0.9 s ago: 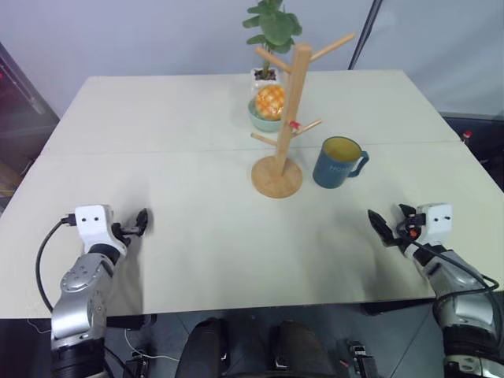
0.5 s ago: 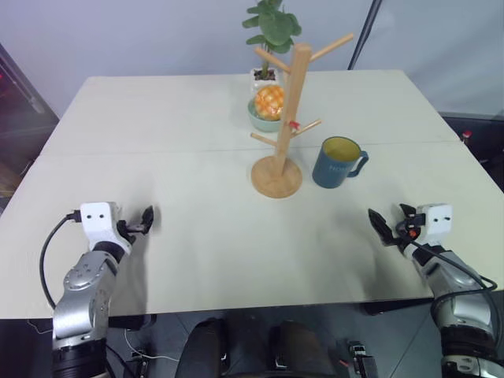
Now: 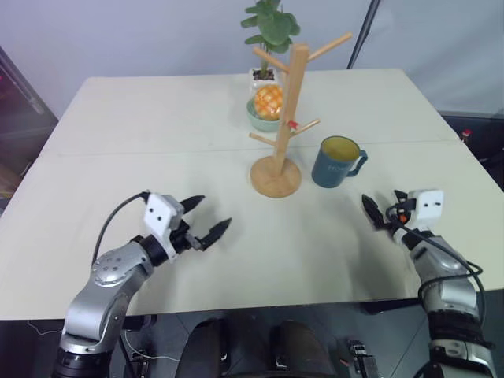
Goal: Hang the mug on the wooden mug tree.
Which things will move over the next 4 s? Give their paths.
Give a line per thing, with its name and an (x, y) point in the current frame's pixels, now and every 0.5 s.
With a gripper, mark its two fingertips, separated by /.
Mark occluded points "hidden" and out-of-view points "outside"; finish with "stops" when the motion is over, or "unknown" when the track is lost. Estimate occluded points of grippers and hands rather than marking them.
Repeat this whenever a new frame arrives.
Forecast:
blue mug with yellow interior: (339, 162) (339, 162) (339, 165) (339, 168) (319, 168) (299, 160) (285, 154) stops
left gripper: (206, 196)/(232, 218) (221, 204)/(245, 232) (222, 204)/(245, 232) (223, 204)/(246, 232) (219, 192)/(243, 221) (215, 177)/(241, 206) (215, 163)/(241, 193) (217, 160)/(243, 189) (182, 172)/(211, 188)
right gripper: (362, 194)/(394, 190) (350, 171)/(382, 165) (351, 168)/(370, 163) (352, 165)/(358, 162) (333, 156)/(339, 152) (313, 141)/(318, 135) (300, 132)/(304, 124) (301, 133)/(314, 111) (325, 157)/(345, 138)

